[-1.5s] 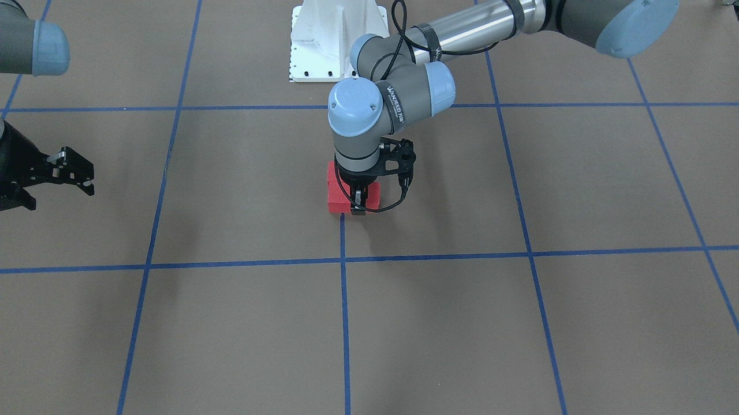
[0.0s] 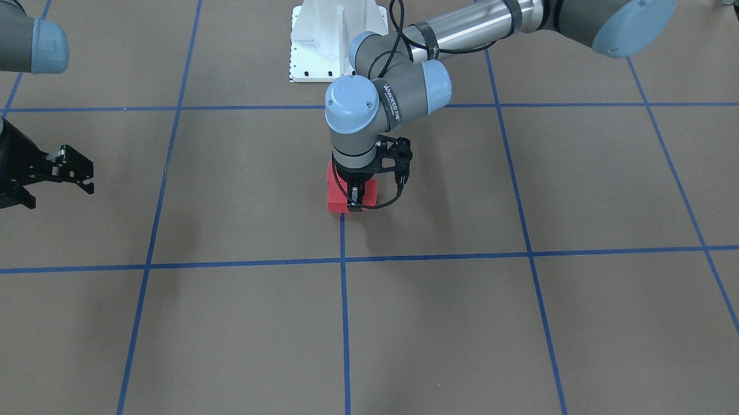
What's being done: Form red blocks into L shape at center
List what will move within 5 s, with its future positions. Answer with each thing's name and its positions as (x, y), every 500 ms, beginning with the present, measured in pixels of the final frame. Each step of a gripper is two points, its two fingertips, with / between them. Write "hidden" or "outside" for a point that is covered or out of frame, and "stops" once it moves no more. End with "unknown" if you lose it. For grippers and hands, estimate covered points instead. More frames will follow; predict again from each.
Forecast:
robot's left gripper: (359, 186)/(357, 207) (357, 184)/(355, 205) (357, 183)/(354, 204) (357, 183)/(354, 205) (356, 184)/(354, 206) (356, 177)/(352, 209) (358, 171)/(355, 207) (372, 162)/(365, 199) (439, 156)/(415, 187) (551, 133)/(516, 152) (679, 141)/(634, 153)
robot's right gripper: (91, 191)/(37, 204) (91, 191)/(37, 204) (91, 191)/(37, 204) (91, 191)/(37, 204) (91, 191)/(37, 205) (91, 191)/(37, 205) (92, 192)/(38, 205) (91, 193)/(37, 207) (78, 202)/(21, 216) (35, 211)/outside outside

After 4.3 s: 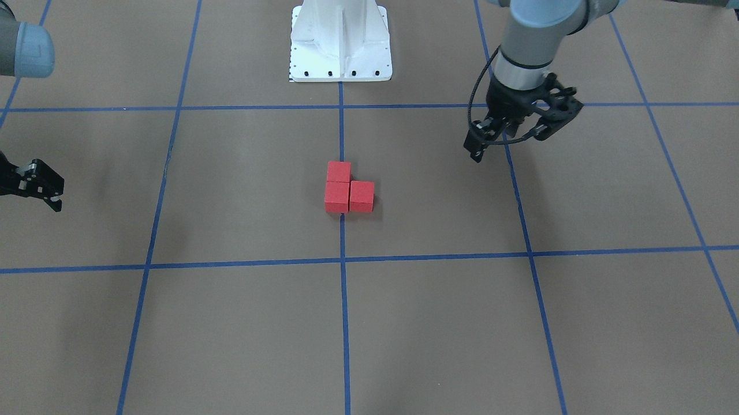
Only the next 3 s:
robot's left gripper: (508, 138)/(476, 160) (619, 136)/(577, 151) outside/(716, 147) outside stops
robot's right gripper: (59, 208)/outside outside outside outside outside outside outside

